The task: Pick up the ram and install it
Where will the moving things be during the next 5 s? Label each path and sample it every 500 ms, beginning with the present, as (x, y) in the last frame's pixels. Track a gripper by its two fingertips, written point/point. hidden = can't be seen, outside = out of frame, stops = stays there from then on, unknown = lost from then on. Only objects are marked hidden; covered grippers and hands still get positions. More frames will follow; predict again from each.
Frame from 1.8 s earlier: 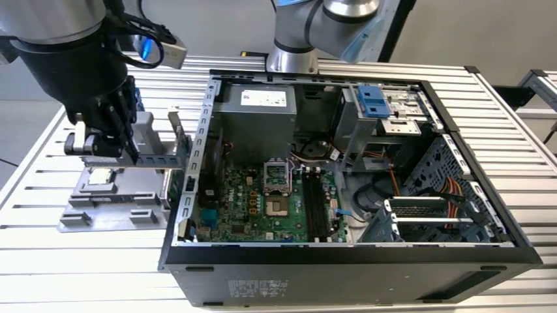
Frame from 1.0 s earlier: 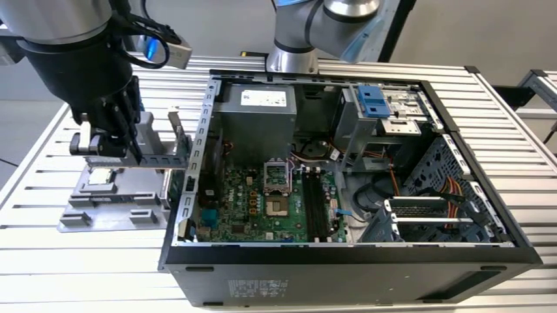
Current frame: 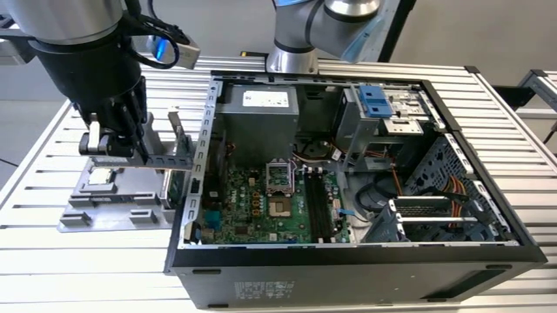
RAM stick: (142, 161) (140, 157) (138, 154) (137, 150) (135, 147) (139, 146) (144, 145) (149, 145) (153, 144) (159, 143) (166, 143)
gripper: (142, 160)/(142, 160) (143, 160)/(143, 160) (141, 157)/(141, 157) (136, 156)/(136, 156) (132, 146)/(132, 146) (130, 141)/(130, 141) (135, 141)/(135, 141) (145, 141)/(145, 141) (152, 141)/(152, 141) (158, 141)/(158, 141) (166, 141)/(166, 141)

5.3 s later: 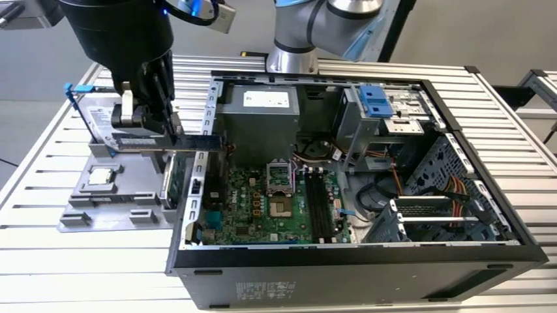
RAM stick: (170, 143) (179, 143) (189, 143) (199, 143) (208, 143) (217, 143) (226, 143) (233, 143) (238, 143) (242, 143) (246, 143)
gripper: (170, 141)/(170, 141) (179, 141)/(179, 141) (189, 141)/(189, 141) (197, 141)/(197, 141) (207, 141)/(207, 141) (216, 142)/(216, 142) (225, 142)/(225, 142) (232, 142)/(232, 142) (238, 142)/(238, 142) (242, 142)/(242, 142) (246, 142)/(246, 142)

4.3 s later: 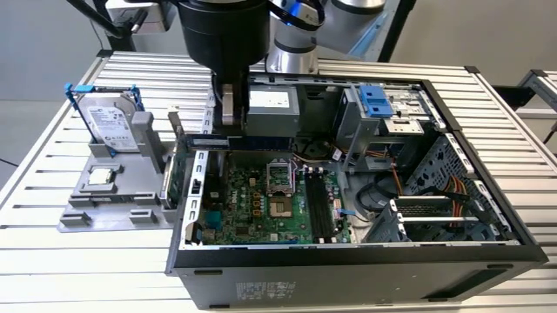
RAM stick: (240, 143) (245, 143) (249, 143) (253, 143) (258, 143) (264, 143) (270, 143) (275, 143) (280, 143) (286, 143) (291, 143)
gripper: (240, 142)/(240, 142) (244, 142)/(244, 142) (249, 142)/(249, 142) (254, 142)/(254, 142) (259, 142)/(259, 142) (264, 142)/(264, 142) (270, 142)/(270, 142) (275, 142)/(275, 142) (281, 142)/(281, 142) (286, 143)/(286, 143) (291, 143)/(291, 143)

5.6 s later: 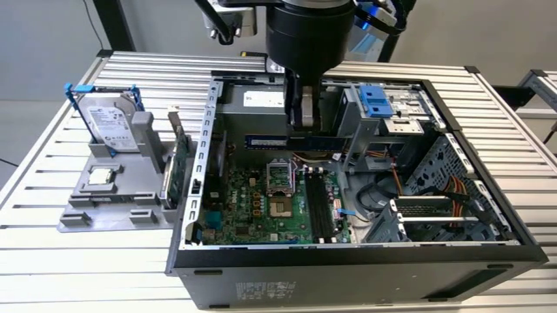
RAM stick: (296, 143) (302, 143) (307, 143) (312, 143) (317, 143) (322, 143) (327, 143) (333, 143) (339, 143) (344, 143) (348, 143)
gripper: (297, 143)/(297, 143) (302, 143)/(302, 143) (306, 143)/(306, 143) (311, 143)/(311, 143) (315, 143)/(315, 143) (320, 143)/(320, 143) (325, 143)/(325, 143) (331, 143)/(331, 143) (336, 144)/(336, 144) (341, 144)/(341, 144) (344, 144)/(344, 144)

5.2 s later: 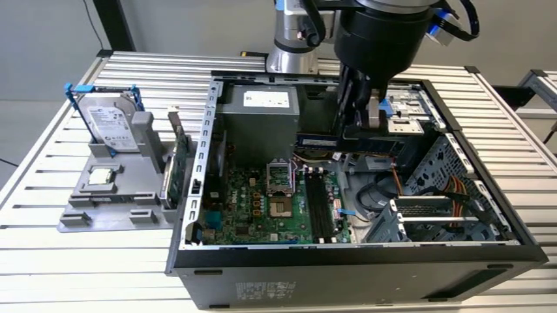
RAM stick: (349, 143) (351, 143) (353, 143) (355, 143) (358, 143) (359, 143) stops
gripper: (344, 144)/(344, 144) (346, 144)/(346, 144) (349, 144)/(349, 144) (351, 144)/(351, 144) (353, 144)/(353, 144) (355, 144)/(355, 144) stops

